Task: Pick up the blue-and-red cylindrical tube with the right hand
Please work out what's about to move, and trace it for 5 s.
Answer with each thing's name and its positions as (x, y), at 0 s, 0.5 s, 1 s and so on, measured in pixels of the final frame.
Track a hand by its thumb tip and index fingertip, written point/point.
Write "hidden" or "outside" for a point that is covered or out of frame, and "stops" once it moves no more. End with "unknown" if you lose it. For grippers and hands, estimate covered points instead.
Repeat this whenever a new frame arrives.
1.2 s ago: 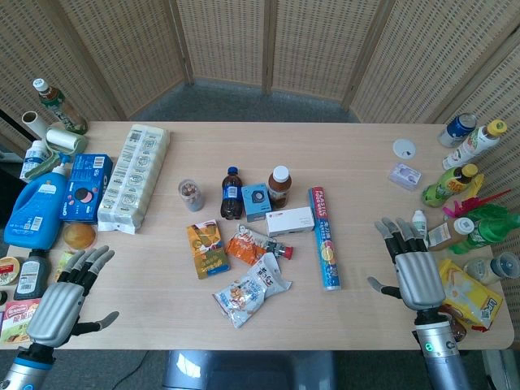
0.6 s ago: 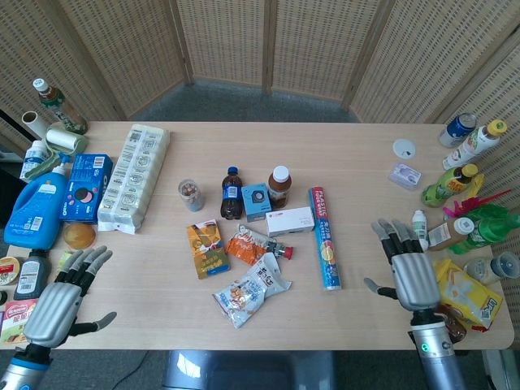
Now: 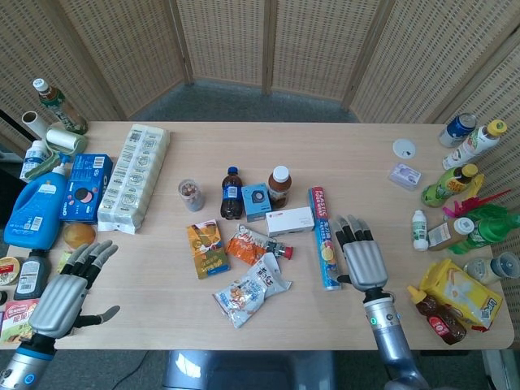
blue-and-red cylindrical tube: (324, 238) (324, 238) (324, 238) (337, 231) (342, 228) (342, 228) (342, 228) (342, 228) (341, 230) (341, 232) (344, 228)
left robot hand: (119, 307)/(117, 246) (122, 305)/(121, 245) (121, 305)/(119, 245) (121, 306)/(119, 246) (118, 307)/(116, 246) (113, 307)/(109, 246) stops
right robot hand: (327, 272)/(331, 221) (318, 273)/(324, 225) (318, 270)/(325, 223) (341, 262)/(351, 216) (338, 257)/(347, 211) (326, 250)/(333, 206) (332, 243)/(339, 199) (335, 239)/(342, 196) (332, 237)/(340, 208) (332, 236)/(341, 216) (335, 234)/(343, 212)

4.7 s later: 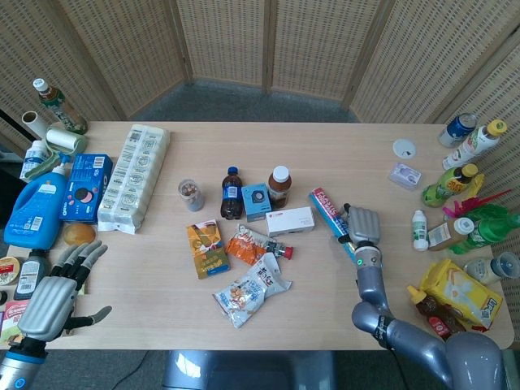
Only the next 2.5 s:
blue-and-red cylindrical tube: (341, 232) (345, 226) (351, 215) (354, 201) (351, 197) (350, 197)
left robot hand: (110, 307)/(106, 246) (112, 308)/(107, 247) (111, 310)/(106, 249) (106, 315)/(100, 253) stops
right robot hand: (332, 236)/(341, 216) (337, 233)/(344, 210) (342, 223)/(349, 197) (343, 210)/(351, 180) (340, 208)/(348, 175) (340, 208)/(348, 175)

